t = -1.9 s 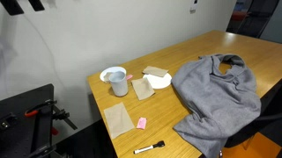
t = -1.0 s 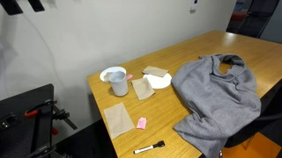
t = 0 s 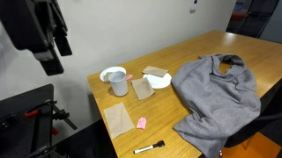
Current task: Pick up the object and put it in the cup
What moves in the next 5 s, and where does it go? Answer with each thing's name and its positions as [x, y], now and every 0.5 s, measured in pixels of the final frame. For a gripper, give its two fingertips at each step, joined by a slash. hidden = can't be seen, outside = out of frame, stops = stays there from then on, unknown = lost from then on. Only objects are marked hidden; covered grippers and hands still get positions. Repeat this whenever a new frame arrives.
gripper: [59, 71]/[67, 54] [99, 103]/[94, 84] [116, 117]/[110, 96] [122, 128]/[120, 105] [122, 142]/[122, 117] [121, 145]/[122, 120] [121, 145]/[123, 120] [131, 145]/[130, 121] [139, 151]/[135, 127] [146, 156]/[141, 133] outside/[144, 138]

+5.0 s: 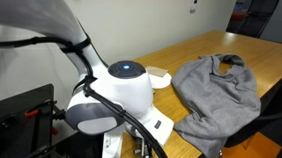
black and white marker: [149, 147] [149, 147] [150, 146] [151, 134] [151, 121] [153, 106] [154, 91] [151, 76] [142, 65] [139, 57] [137, 50]
gripper: outside/[144, 138] outside/[148, 143] [151, 148]/[150, 145] [151, 142]/[150, 139] [153, 123]/[152, 121] [155, 107]/[154, 105] [157, 92]/[155, 90] [153, 76]/[152, 75] [145, 66]/[143, 65] [141, 57]/[139, 57] [139, 50]/[138, 49]

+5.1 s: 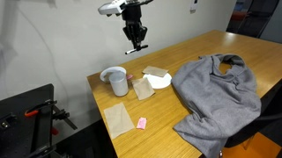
black and white marker: [137, 50] [137, 50] [135, 51] [133, 52] [131, 52] [129, 46] [124, 47] [118, 48] [114, 49] [110, 51] [108, 53]
gripper: [139, 50]/[137, 49] [139, 50]/[137, 50] [137, 54]/[135, 54] [136, 55]/[134, 55] [134, 52]/[132, 52] [131, 47]/[129, 46] [126, 46]/[124, 46] [119, 47]/[117, 47] [115, 48]/[113, 49] [110, 50]/[108, 51] [108, 54]/[106, 54]

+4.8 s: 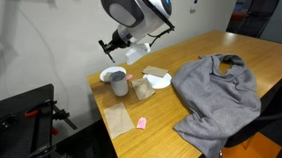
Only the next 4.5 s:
black and white marker: [107, 52] [109, 56] [109, 59] [109, 62] [110, 65] [109, 70] [116, 80] [119, 85] stops
gripper: [108, 52]/[106, 52] [109, 56]/[108, 57] [114, 60]/[112, 60] [112, 62]/[111, 63] [110, 65]/[109, 66] [110, 70]/[108, 70] [113, 71]/[106, 74] [115, 68]/[105, 74] [114, 59]/[104, 64] [112, 47]/[101, 51]

